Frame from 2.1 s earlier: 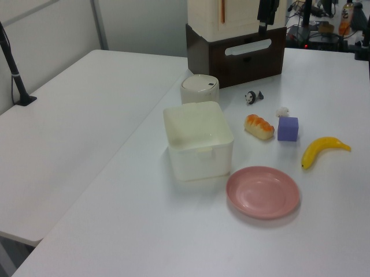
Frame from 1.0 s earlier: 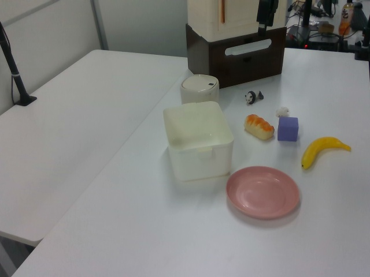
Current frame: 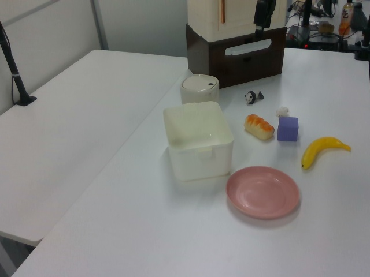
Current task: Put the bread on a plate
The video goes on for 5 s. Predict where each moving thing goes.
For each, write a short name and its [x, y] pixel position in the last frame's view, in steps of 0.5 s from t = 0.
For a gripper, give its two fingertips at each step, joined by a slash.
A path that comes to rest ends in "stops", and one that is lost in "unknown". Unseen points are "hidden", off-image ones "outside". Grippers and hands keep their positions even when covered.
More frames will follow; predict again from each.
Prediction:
orange-topped bread roll: [259, 127] [259, 127] [259, 127] [259, 127] [259, 127] [259, 127] [259, 127] [259, 125] [254, 111] [252, 104] [258, 116]
gripper: [266, 29]/[259, 38] [266, 41]/[259, 51] [259, 75]/[252, 86] [258, 97]/[253, 109] [259, 111]/[254, 125] [264, 112]/[259, 126] [265, 118]/[260, 131] [263, 126]/[262, 129] [253, 111]/[252, 113] [257, 102]/[257, 105] [260, 116]/[261, 119]

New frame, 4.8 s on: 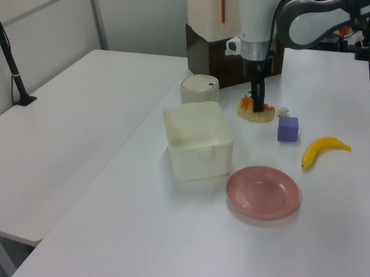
orange-topped bread roll: [256, 110] [262, 126] [273, 153] [261, 156] [261, 182] [279, 189] stops
gripper: [258, 111]/[258, 114] [263, 126]/[265, 130] [274, 150]/[277, 155] [260, 152]/[263, 157] [259, 166]/[262, 172] [253, 157]/[262, 176] [243, 109]/[247, 125] [247, 61]/[245, 74] [251, 36]/[245, 48] [257, 38]/[250, 51] [255, 44]/[248, 54]

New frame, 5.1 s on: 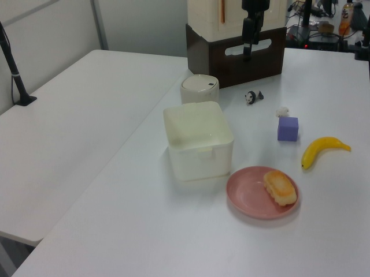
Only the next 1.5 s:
gripper: [255, 45]/[248, 55] [254, 47]/[247, 57] [261, 38]/[252, 47] [260, 39]/[251, 48]

